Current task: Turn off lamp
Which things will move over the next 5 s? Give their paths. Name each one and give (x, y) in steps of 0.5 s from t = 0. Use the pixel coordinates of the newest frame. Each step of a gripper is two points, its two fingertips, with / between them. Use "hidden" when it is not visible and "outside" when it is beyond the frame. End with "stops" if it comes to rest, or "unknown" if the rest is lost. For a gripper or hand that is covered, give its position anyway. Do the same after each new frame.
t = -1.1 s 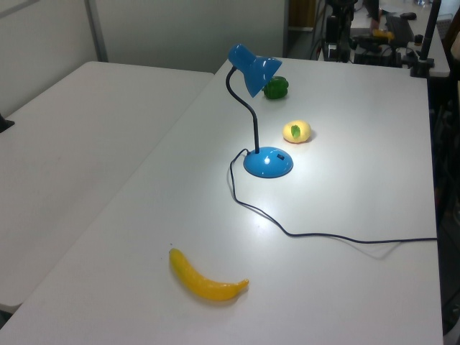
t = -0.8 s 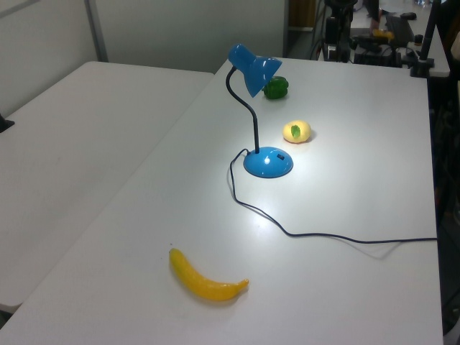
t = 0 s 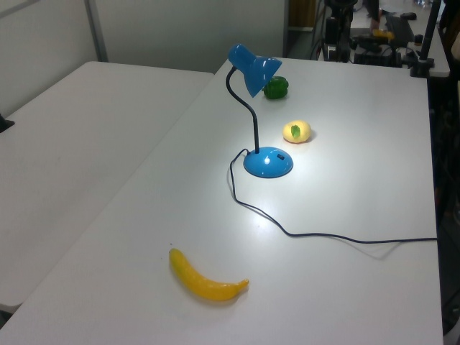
gripper: (344, 43)/(333, 58) (343, 44)/(333, 58) (342, 48)/(334, 60) (338, 56)/(338, 56) (334, 57)/(334, 57) (321, 81)/(320, 81) (312, 111)/(312, 112) (300, 134)/(300, 134) (287, 150)/(287, 151) (283, 155)/(283, 155) (283, 157)/(283, 157)

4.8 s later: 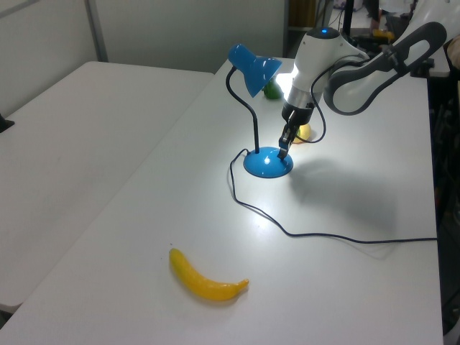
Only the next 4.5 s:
gripper: (283, 155)/(283, 156) (284, 157)/(284, 157) (284, 157)/(284, 157) (284, 158)/(284, 159) (296, 163)/(296, 163) (313, 143)/(313, 143) (321, 103)/(321, 103) (322, 75)/(321, 75) (332, 58)/(328, 65) (335, 48)/(326, 63)

